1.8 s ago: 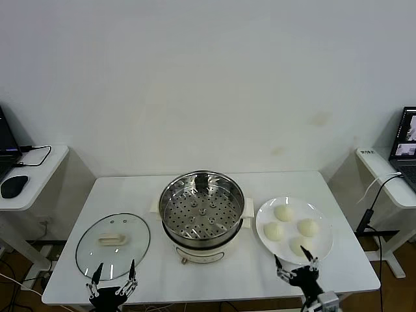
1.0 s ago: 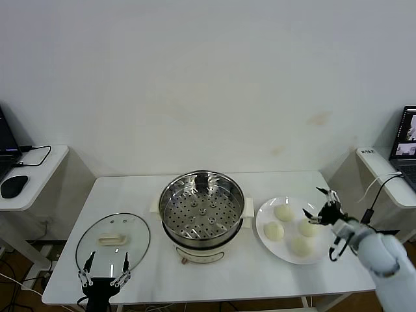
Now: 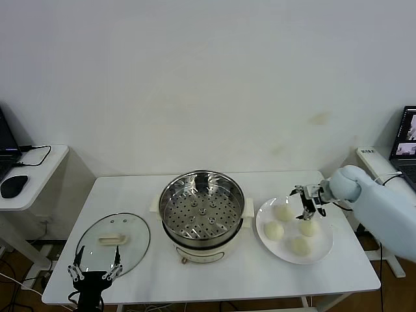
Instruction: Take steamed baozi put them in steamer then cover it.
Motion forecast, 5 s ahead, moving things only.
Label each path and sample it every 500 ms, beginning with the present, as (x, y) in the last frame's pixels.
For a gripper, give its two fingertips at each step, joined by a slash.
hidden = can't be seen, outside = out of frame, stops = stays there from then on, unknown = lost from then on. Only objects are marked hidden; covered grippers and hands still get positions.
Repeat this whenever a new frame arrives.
white baozi: (284, 213) (284, 213) (284, 213) (286, 206) (282, 200) (251, 192) (220, 184) (200, 183) (199, 189) stops
robot's left gripper: (83, 246)/(117, 246) (75, 245)/(110, 245) (73, 245)/(107, 244) (72, 244)/(106, 243) (73, 239)/(108, 239) (70, 235)/(105, 235) (63, 233)/(99, 232) (60, 231)/(96, 230) (60, 231)/(97, 229) (60, 227)/(97, 226) (62, 225)/(99, 225)
robot's right gripper: (290, 199)/(295, 221) (285, 202)/(291, 222) (281, 203)/(287, 221) (284, 203)/(289, 218) (283, 181)/(288, 197) (247, 150)/(254, 168) (201, 167)/(213, 182) (194, 182)/(210, 192) (189, 186)/(210, 196) (212, 165)/(229, 184) (272, 174)/(283, 197)

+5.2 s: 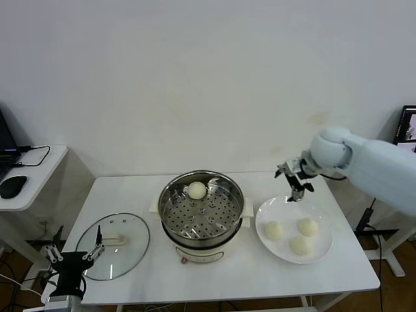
white baozi: (274, 231) (274, 231) (274, 231) (274, 231) (276, 223) (281, 211) (255, 177) (199, 189) (185, 204) (179, 210) (179, 210)
robot's left gripper: (62, 226)/(98, 226) (59, 229)/(96, 228) (58, 229)/(95, 228) (59, 229)/(95, 229) (58, 228)/(95, 228) (62, 222)/(98, 223) (61, 219)/(97, 219) (54, 216)/(92, 215) (54, 217)/(92, 216) (57, 215)/(94, 215) (62, 215)/(99, 216)
robot's right gripper: (283, 184)/(292, 207) (281, 208)/(289, 230) (272, 217)/(280, 238) (271, 221)/(278, 239) (273, 221)/(278, 234) (280, 197)/(285, 211) (244, 168)/(248, 183) (197, 185)/(199, 199) (181, 201)/(183, 216) (193, 185)/(198, 208) (255, 177)/(265, 200)

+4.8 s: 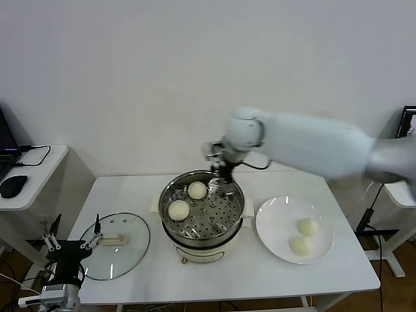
white baozi: (300, 246) (300, 246) (300, 246) (300, 246) (301, 242) (302, 237) (266, 219) (230, 201) (203, 201) (198, 221) (198, 224)
robot's left gripper: (60, 214)/(97, 215) (64, 218)/(101, 218) (64, 222)/(101, 222) (62, 223)/(99, 223) (62, 223)/(99, 223) (62, 222)/(99, 222) (62, 220)/(99, 220) (56, 220)/(94, 219) (48, 220)/(87, 218) stops
robot's right gripper: (226, 175)/(234, 198) (287, 193)/(299, 217) (301, 221)/(312, 245) (300, 232)/(310, 255) (299, 236)/(306, 255) (301, 227)/(306, 242) (287, 183)/(291, 199) (229, 170)/(236, 185) (194, 201)/(207, 213) (192, 219)/(209, 227) (192, 214)/(217, 224)

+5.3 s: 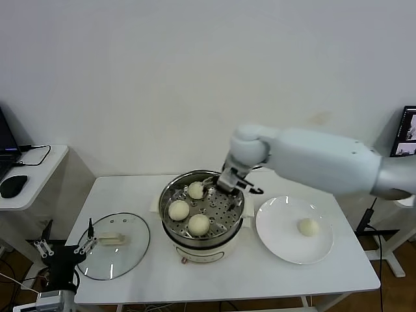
white baozi: (308, 227) (308, 227) (308, 227) (308, 227) (309, 226) (311, 222) (301, 196) (250, 177) (214, 189) (218, 201) (218, 201)
robot's left gripper: (51, 220)/(89, 218) (56, 220)/(93, 220) (57, 222)/(95, 222) (53, 225)/(91, 225) (54, 225)/(92, 225) (54, 225)/(91, 225) (59, 222)/(96, 223) (56, 223)/(94, 223) stops
robot's right gripper: (210, 193)/(231, 209) (277, 182)/(289, 205) (312, 202)/(320, 225) (311, 214)/(317, 235) (307, 218)/(311, 236) (309, 216)/(313, 231) (299, 188)/(302, 205) (249, 169)/(251, 186) (216, 183)/(218, 200) (219, 193)/(221, 210) (220, 182)/(221, 206)

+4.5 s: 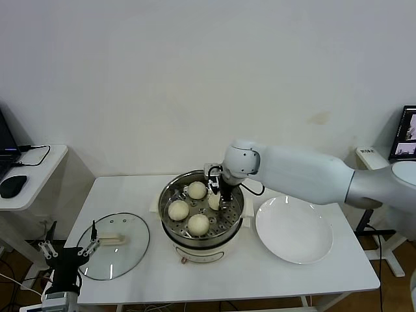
glass lid with cream handle: (112, 246) (112, 246) (112, 246) (112, 246) (112, 246) (112, 246) (112, 246) (113, 244) (114, 241) (110, 238) (106, 235)
robot's left gripper: (55, 221)/(93, 221) (56, 221)/(94, 221) (60, 224)/(96, 224) (70, 229)/(105, 229) (73, 228)/(99, 237) (93, 237)/(102, 251) (104, 227)/(109, 241) (107, 218)/(110, 232) (110, 220)/(113, 230) (112, 222)/(113, 223) (109, 219)/(110, 221)
robot's right gripper: (219, 193)/(221, 210) (220, 182)/(221, 206) (226, 168)/(218, 192) (255, 160)/(235, 176) (320, 202)/(294, 206) (356, 241)/(327, 240) (367, 255)/(336, 252) (371, 260)/(340, 257) (368, 261)/(337, 259) (364, 262)/(333, 260) (361, 262)/(331, 260)

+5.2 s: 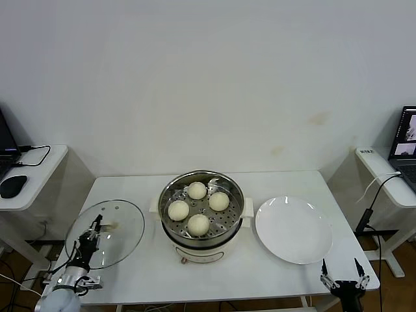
glass lid with cream handle: (105, 234) (124, 223) (143, 212) (162, 201) (189, 200) (201, 203) stops
robot's left gripper: (104, 216)/(104, 217) (79, 202)/(80, 204) (110, 185)/(111, 187) (156, 178)/(157, 180) (188, 175)/(189, 177) (202, 179)/(203, 181) (201, 180)/(201, 182) (202, 179)/(203, 183) (196, 176)/(200, 191) (158, 191)/(180, 208) (113, 229)/(144, 233)
robot's right gripper: (359, 261)/(328, 260) (352, 258)/(322, 259) (339, 254)/(310, 256) (330, 255)/(301, 257) (325, 256)/(297, 259) (324, 256)/(296, 259) (322, 257)/(295, 261) (321, 258)/(293, 262) (321, 258)/(293, 262) (321, 256)/(293, 260) (314, 254)/(286, 260)

